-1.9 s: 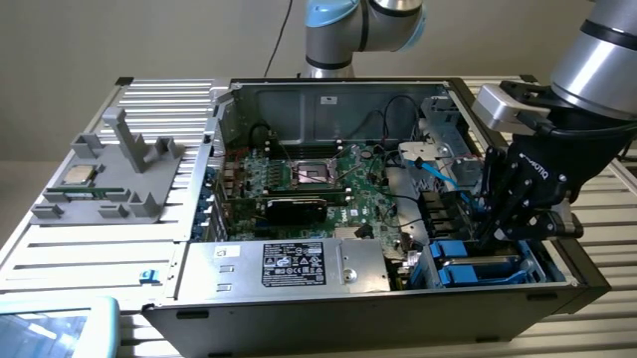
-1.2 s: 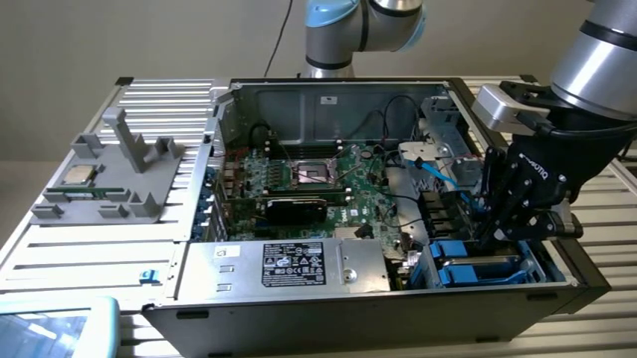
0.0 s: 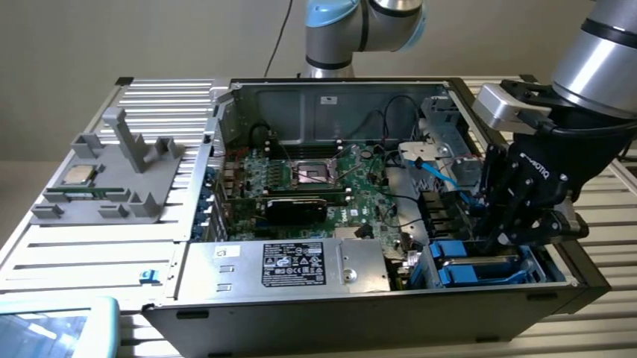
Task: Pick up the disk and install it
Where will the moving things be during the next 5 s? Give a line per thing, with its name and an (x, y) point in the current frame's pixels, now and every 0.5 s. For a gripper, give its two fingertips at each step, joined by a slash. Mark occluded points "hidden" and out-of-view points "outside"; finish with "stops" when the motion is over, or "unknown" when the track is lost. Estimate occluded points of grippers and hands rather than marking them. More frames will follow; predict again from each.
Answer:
gripper: (484, 234)/(493, 248) (490, 229)/(500, 244) (498, 224)/(508, 239) (505, 219)/(517, 234) (507, 210)/(518, 224) (503, 201)/(514, 215) (503, 201)/(514, 215) (503, 201)/(514, 215) (503, 201)/(514, 215) (501, 201)/(513, 214) (495, 201)/(506, 214)

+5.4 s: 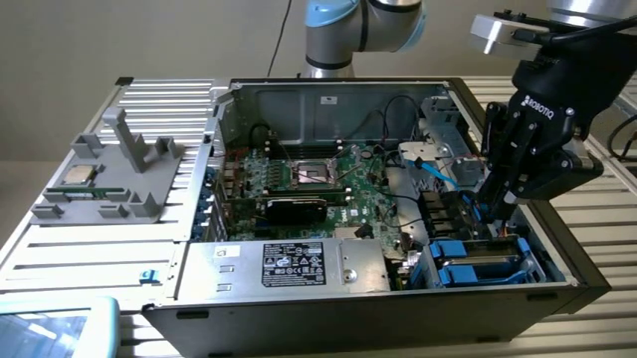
gripper: (489, 202)/(499, 215) (485, 202)/(495, 215) (479, 201)/(489, 213) (478, 202)/(487, 215) (479, 204)/(488, 217) (478, 206)/(487, 219) (478, 207)/(487, 220) (477, 207)/(485, 220) (478, 209)/(483, 217) stops

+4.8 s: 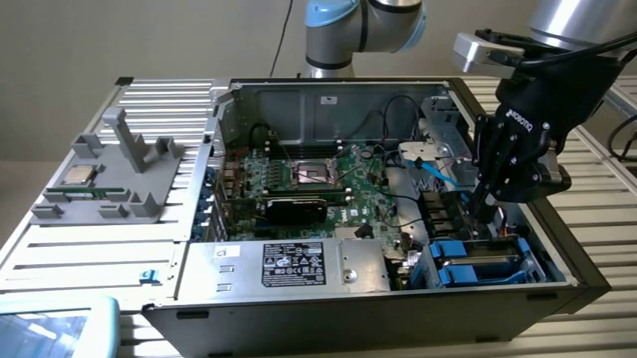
gripper: (479, 211)/(481, 214) (479, 211)/(481, 214) (479, 211)/(481, 214) (480, 213)/(482, 216) (481, 216)/(483, 220) (480, 218)/(482, 222) (478, 220)/(480, 224) (478, 220)/(480, 224) (479, 222)/(481, 226) (480, 227)/(482, 231) (481, 229)/(483, 234)

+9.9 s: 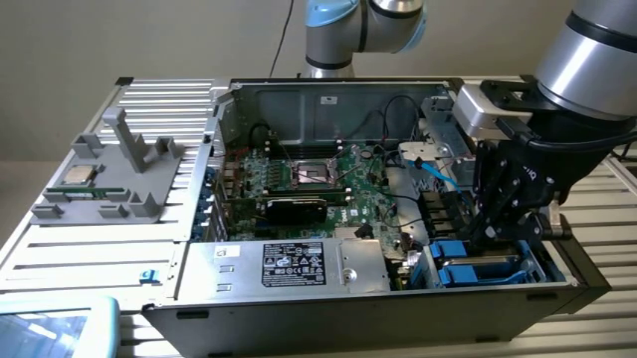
gripper: (479, 234)/(481, 238) (478, 235)/(480, 239) (478, 235)/(480, 240) (479, 235)/(481, 240) (479, 235)/(481, 240) (479, 236)/(481, 241) (479, 237)/(481, 241) (479, 237)/(481, 241) (478, 233)/(483, 243) (478, 227)/(486, 242) (481, 222)/(489, 236)

